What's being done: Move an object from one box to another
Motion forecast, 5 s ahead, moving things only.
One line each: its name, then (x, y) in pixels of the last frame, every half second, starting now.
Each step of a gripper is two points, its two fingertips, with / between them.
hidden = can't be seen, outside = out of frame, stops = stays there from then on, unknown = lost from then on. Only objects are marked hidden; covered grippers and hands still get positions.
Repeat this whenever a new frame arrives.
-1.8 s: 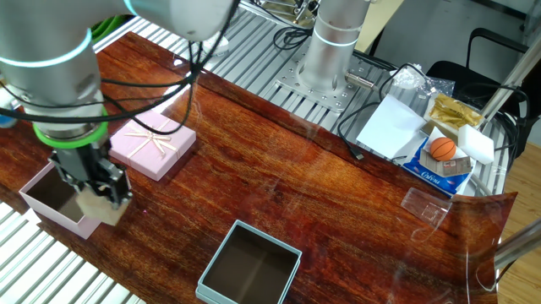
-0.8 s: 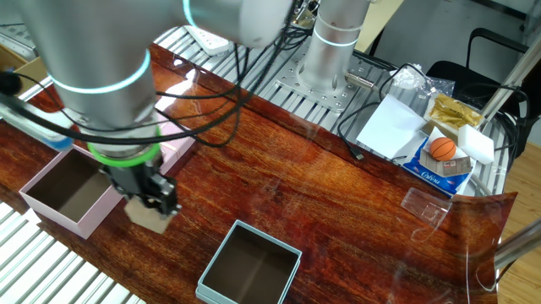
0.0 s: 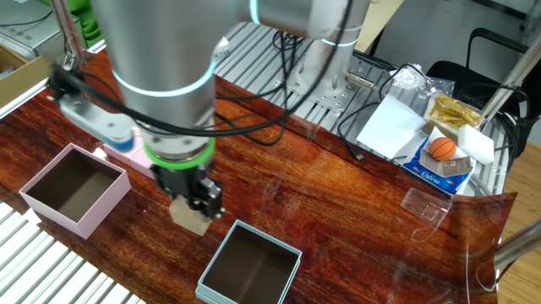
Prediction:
wooden block: (191, 214) (209, 215) (221, 219) (232, 222) (232, 222) (231, 223) (231, 223) (231, 223) (234, 224) (244, 227) (250, 231)
gripper: (204, 216)/(178, 201) (227, 219)/(201, 203) (243, 223)/(217, 206) (248, 226)/(223, 209) (247, 228)/(222, 210) (247, 228)/(222, 209) (247, 228)/(222, 210) (248, 226)/(220, 211) (249, 227)/(222, 212) (261, 231)/(234, 214) (268, 235)/(242, 217)

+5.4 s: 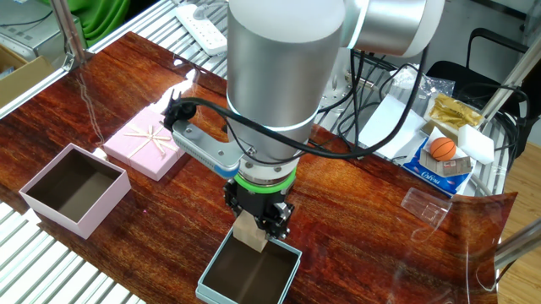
wooden block: (251, 231) (253, 232) (253, 230) (253, 229) (253, 233) (253, 243) (252, 250) (250, 259) (249, 268) (248, 275) (247, 281)
gripper: (269, 235)/(243, 217) (270, 235)/(245, 217) (270, 236)/(245, 217) (270, 233)/(245, 215) (270, 236)/(245, 217) (271, 244)/(246, 225) (270, 254)/(246, 235) (267, 264)/(243, 244) (266, 272)/(242, 252) (266, 280)/(242, 260) (265, 286)/(241, 267)

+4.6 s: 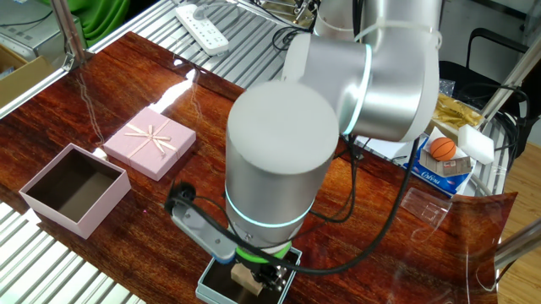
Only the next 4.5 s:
gripper: (266, 282)/(242, 263) (265, 287)/(241, 268) (262, 289)/(238, 271) (261, 291)/(237, 272) (260, 292)/(236, 273) (260, 292)/(237, 273) (260, 292)/(237, 273) (261, 289)/(237, 269) (259, 282)/(238, 264) (256, 273)/(240, 259)

